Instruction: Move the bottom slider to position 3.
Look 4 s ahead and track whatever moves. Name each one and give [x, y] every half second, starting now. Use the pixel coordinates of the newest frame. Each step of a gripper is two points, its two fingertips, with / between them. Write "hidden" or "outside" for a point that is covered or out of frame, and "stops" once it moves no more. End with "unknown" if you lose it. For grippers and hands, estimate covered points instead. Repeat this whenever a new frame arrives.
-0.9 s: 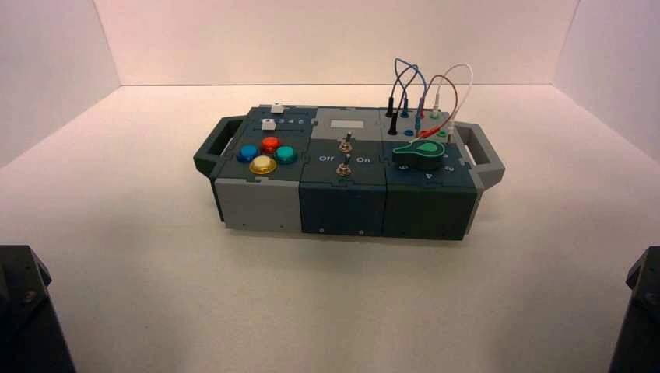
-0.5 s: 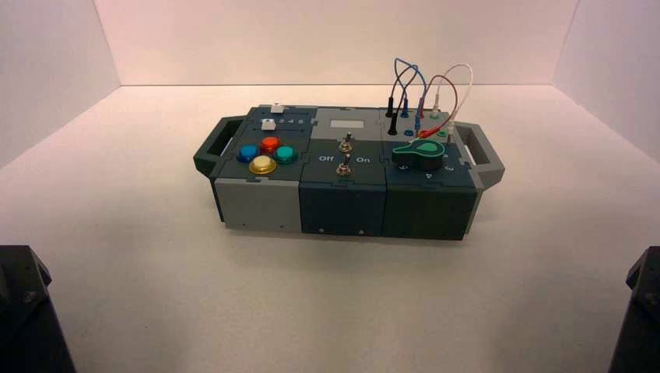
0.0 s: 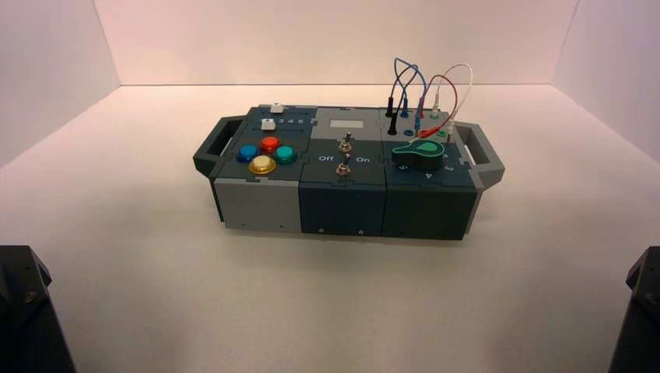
robot's left gripper: outside [160, 37]/[161, 37] [209, 87]/[209, 87] [226, 99]/[226, 99] [237, 122]/[237, 122] [251, 113]/[251, 113] [261, 119]/[261, 119] [266, 118]/[266, 118] [268, 120]/[269, 120]
robot's right gripper: outside [530, 12]/[531, 12] [471, 41]/[471, 41] [445, 46]/[445, 46] [442, 56]/[442, 56] stops

